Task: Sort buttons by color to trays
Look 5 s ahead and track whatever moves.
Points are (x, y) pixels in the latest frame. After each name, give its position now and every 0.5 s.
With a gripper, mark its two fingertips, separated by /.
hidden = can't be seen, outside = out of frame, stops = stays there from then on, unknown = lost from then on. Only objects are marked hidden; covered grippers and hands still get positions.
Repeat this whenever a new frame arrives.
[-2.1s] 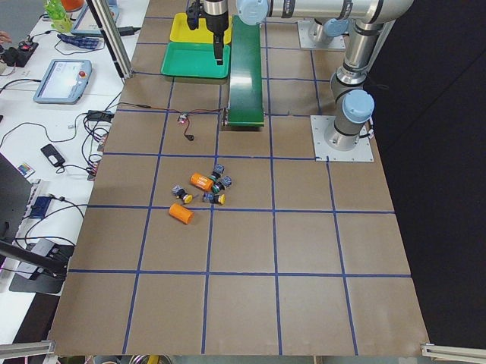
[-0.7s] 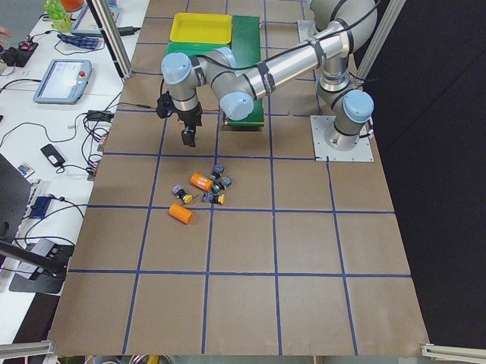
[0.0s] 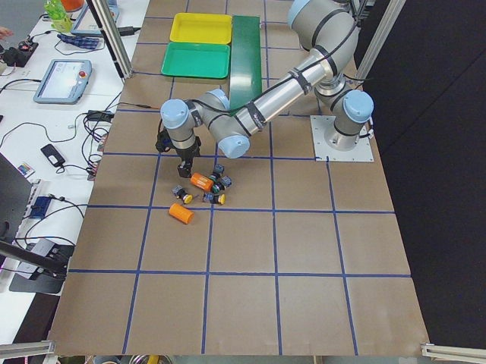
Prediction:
orange cylinder: (201, 181) (201, 181) (201, 181) (207, 160) (214, 134) (229, 111) (241, 100) (245, 99) (248, 99) hidden hidden
robot's left gripper: (193, 180)/(201, 161) (195, 185)/(204, 168) (196, 190)/(204, 174) (196, 184)/(201, 175) (202, 144)/(210, 137) (225, 110)/(235, 106) (237, 101)/(247, 99) (237, 102)/(251, 99) (229, 103)/(247, 97) (222, 131)/(237, 117) (213, 166)/(223, 150)

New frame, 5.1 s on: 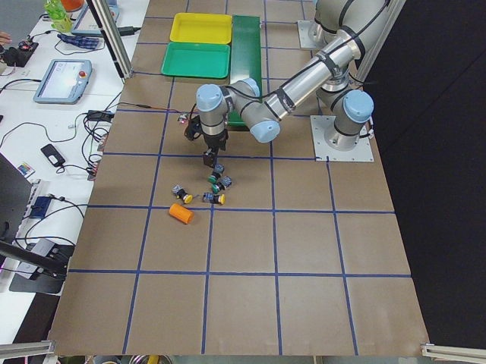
orange cylinder: hidden hidden (246, 87) (246, 85) (246, 83) hidden (246, 76) (246, 74) (246, 73) hidden hidden
green push button: (216, 173) (216, 173) (216, 173) (216, 173) (217, 167) (222, 136) (234, 110) (238, 104) (239, 103) (239, 100) (239, 97)
robot's left gripper: (213, 170)/(223, 153) (212, 181)/(220, 164) (212, 180)/(219, 163) (213, 181)/(220, 164) (215, 179)/(220, 164) (221, 148)/(223, 133) (237, 112)/(236, 99) (243, 110)/(242, 97) (238, 109)/(236, 94) (228, 117)/(227, 101) (219, 145)/(225, 128)

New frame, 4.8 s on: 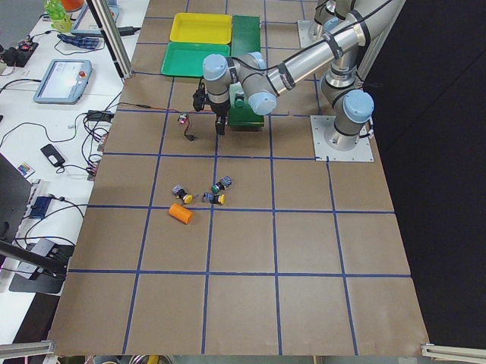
orange cylinder: hidden hidden (246, 63) (246, 60) (246, 58) (246, 56) (246, 54) (246, 51) (246, 49) (246, 48) hidden
green push button: (239, 99) (239, 96) (239, 93) (239, 90) (239, 88) (239, 85) (240, 83) (240, 80) (240, 78) (240, 76) hidden
green push button: (222, 184) (222, 184) (222, 184) (222, 184) (222, 184) (222, 184) (222, 184) (222, 181) (222, 168) (224, 153) (231, 133)
robot's left gripper: (223, 134)/(225, 117) (218, 162)/(227, 146) (212, 181)/(227, 168) (210, 187)/(227, 176) (212, 189)/(229, 177) (214, 189)/(227, 179) (213, 188)/(229, 176) (215, 189)/(231, 176) (217, 186)/(228, 175) (219, 155)/(226, 142) (230, 121)/(231, 107)

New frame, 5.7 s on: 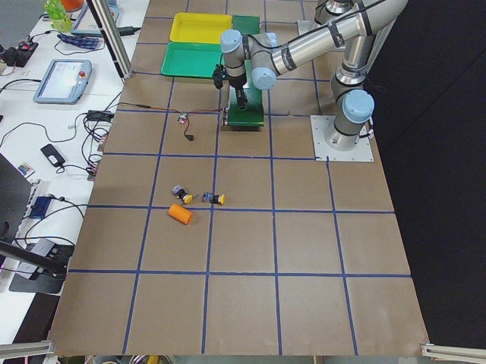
orange cylinder: hidden hidden hidden (245, 36) (245, 34) (245, 32) (245, 30) (245, 28) (245, 26) stops
green push button: (241, 102) hidden hidden hidden (240, 93) (240, 90) (240, 87) (240, 85) (240, 83) (241, 81) (241, 78)
yellow push button: (214, 199) (214, 199) (214, 199) (214, 199) (214, 198) (214, 191) (215, 185) (219, 167) (228, 133) (235, 108) (239, 105)
robot's left gripper: (243, 108)/(242, 96) (237, 106)/(235, 91) (227, 126)/(223, 109) (218, 171)/(218, 151) (209, 197)/(212, 176) (208, 208)/(213, 188) (210, 201)/(212, 194) (213, 165)/(215, 158) (227, 128)/(228, 122) (235, 105)/(236, 99) (240, 105)/(240, 99)
robot's right gripper: outside outside outside outside outside outside outside (240, 16)/(241, 5) (242, 24)/(243, 15) (244, 27)/(244, 20) (252, 31)/(245, 26)

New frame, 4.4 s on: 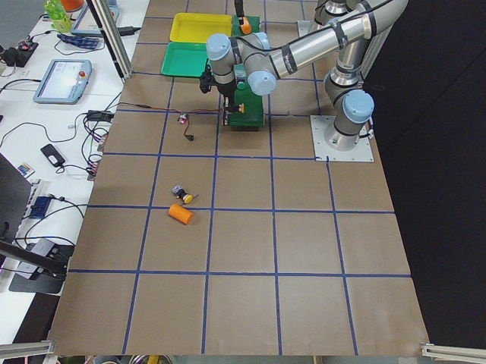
orange cylinder: (245, 25) (245, 23) (245, 22) (245, 20) (245, 19) (245, 17) hidden hidden hidden (237, 10) (237, 10)
green push button: hidden hidden hidden hidden hidden (240, 38) (240, 36) (240, 31) (240, 27) (229, 28) (215, 44)
green push button: (241, 81) (241, 79) (241, 76) (241, 74) (241, 71) (241, 69) (241, 66) (241, 64) (241, 61) (241, 59) (241, 57)
yellow push button: (235, 108) (238, 105) (241, 102) (243, 99) (243, 97) (243, 94) (243, 91) (243, 89) (243, 86) (243, 83) (243, 81)
orange cylinder: (181, 214) (181, 214) (181, 214) (181, 214) (181, 214) (181, 214) (181, 214) (181, 214) (181, 214) (181, 214) (188, 192)
robot's left gripper: (233, 109)/(234, 103) (239, 104)/(240, 99) (239, 108)/(239, 96) (222, 112)/(222, 96) (192, 147)/(198, 129) (181, 191)/(193, 172) (177, 212)/(191, 193) (170, 221)/(185, 203) (171, 221)/(186, 203) (174, 219)/(185, 206) (179, 204)/(187, 195)
robot's right gripper: (243, 26)/(243, 19) (250, 30)/(245, 24) (255, 32)/(244, 29) (254, 35)/(239, 31) (249, 29)/(233, 27) (251, 28)/(235, 28) (251, 32)/(235, 30) (249, 33)/(235, 32) (245, 33)/(236, 32) (232, 30)/(225, 29) (215, 40)/(208, 39)

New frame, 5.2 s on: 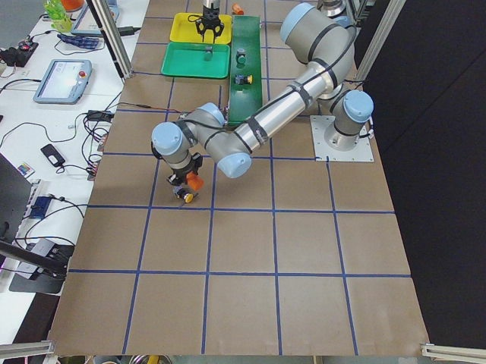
green push button: (241, 56) hidden hidden hidden hidden hidden hidden hidden hidden (216, 52) (216, 52)
yellow push button: (243, 80) hidden hidden hidden hidden hidden (243, 66) (243, 64) (243, 61) (243, 59) (243, 57)
orange cylinder: (192, 180) (212, 129) (229, 99) (240, 92) (245, 93) (246, 94) (246, 96) (246, 93) (246, 90) (245, 87) (245, 85)
robot's left gripper: (186, 184)/(195, 175) (207, 131)/(217, 124) (224, 96)/(235, 93) (235, 94)/(245, 94) (244, 95)/(254, 95) (238, 92)/(257, 91) (223, 104)/(243, 100) (212, 143)/(227, 129) (187, 171)/(200, 153) (181, 194)/(191, 175) (180, 202)/(189, 184)
robot's right gripper: (213, 44)/(206, 43) (222, 40)/(205, 38) (240, 35)/(224, 34) (248, 36)/(232, 35) (249, 37)/(233, 37) (251, 41)/(235, 41) (251, 44)/(236, 44) (239, 41)/(232, 40) (220, 42)/(212, 42) (222, 45)/(208, 45) (228, 31)/(211, 31)

